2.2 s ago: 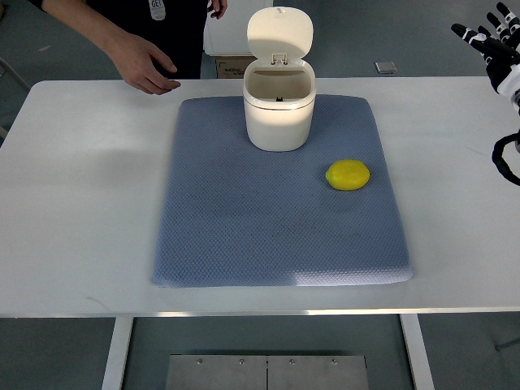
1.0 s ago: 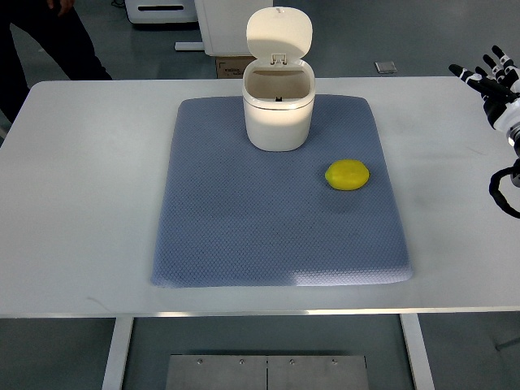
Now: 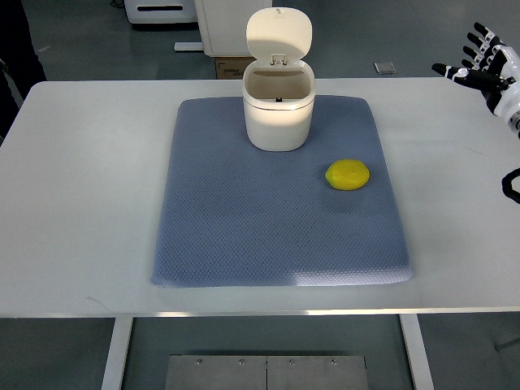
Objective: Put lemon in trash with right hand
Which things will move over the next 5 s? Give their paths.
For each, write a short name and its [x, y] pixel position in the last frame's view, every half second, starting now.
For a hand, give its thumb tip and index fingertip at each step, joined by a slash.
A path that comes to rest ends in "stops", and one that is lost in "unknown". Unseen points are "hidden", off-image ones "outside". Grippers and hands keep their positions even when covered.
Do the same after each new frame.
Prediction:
yellow lemon: [348, 175] [348, 175] [348, 175] [348, 175] [348, 175] [348, 175] [348, 175] [348, 173] [375, 138] [406, 88] [383, 71]
black and white robot hand: [433, 67]/[475, 24] [403, 111]/[419, 40] [366, 166]/[355, 88] [344, 191]/[320, 125] [349, 194]/[327, 139] [349, 194]/[329, 149] [348, 194]/[332, 158] [347, 190]/[334, 158] [372, 156]/[361, 124] [401, 106]/[393, 72] [378, 89]/[371, 54]

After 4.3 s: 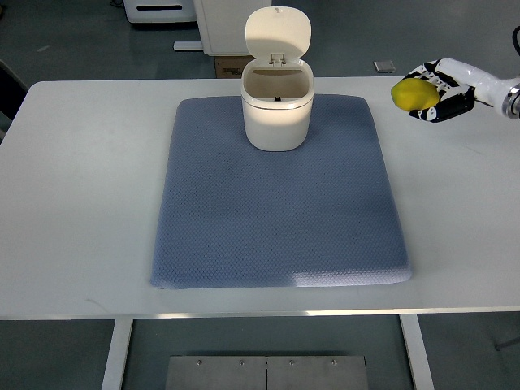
yellow lemon: [415, 95] [392, 78] [369, 61] [322, 64] [286, 69] [277, 66] [281, 72] [279, 86] hidden hidden hidden
black and white robot hand: [410, 113]/[401, 80] [387, 96]/[380, 61] [364, 79]/[359, 43] [318, 83]/[312, 47] [282, 87]/[278, 51] [273, 84]/[269, 48] [278, 83]/[275, 43] [276, 86]/[271, 38] [298, 87]/[296, 31] [363, 78]/[368, 15] [424, 72]/[439, 4]

